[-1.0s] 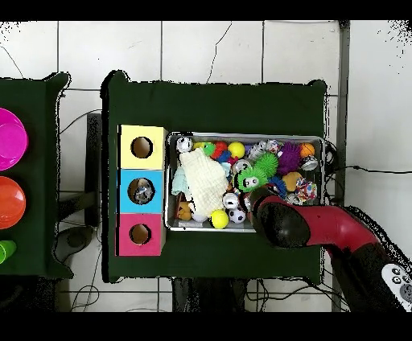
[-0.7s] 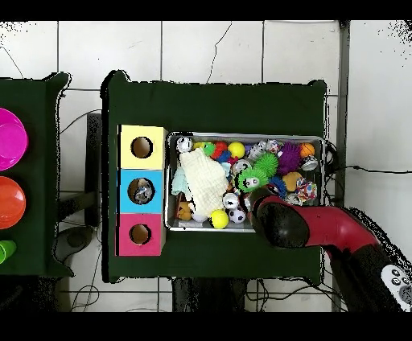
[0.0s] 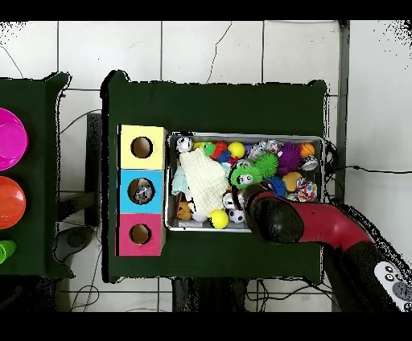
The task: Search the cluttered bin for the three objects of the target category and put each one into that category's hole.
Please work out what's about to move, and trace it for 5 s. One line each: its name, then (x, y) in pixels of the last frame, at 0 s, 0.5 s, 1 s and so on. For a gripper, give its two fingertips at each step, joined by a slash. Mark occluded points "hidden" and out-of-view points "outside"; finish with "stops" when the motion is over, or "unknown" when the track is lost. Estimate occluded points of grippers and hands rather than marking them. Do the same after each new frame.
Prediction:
green spiky ball with a face: (246, 178) (231, 156) (239, 152) stops
gripper: (246, 184)/(247, 184) (235, 184)/(248, 180) (236, 185)/(248, 180) (242, 184)/(254, 180) (266, 178)/(279, 174) (284, 173)/(297, 170) (297, 167)/(310, 164) (308, 164)/(322, 161) (315, 163)/(328, 161) (312, 170)/(325, 167) (308, 174)/(321, 171)

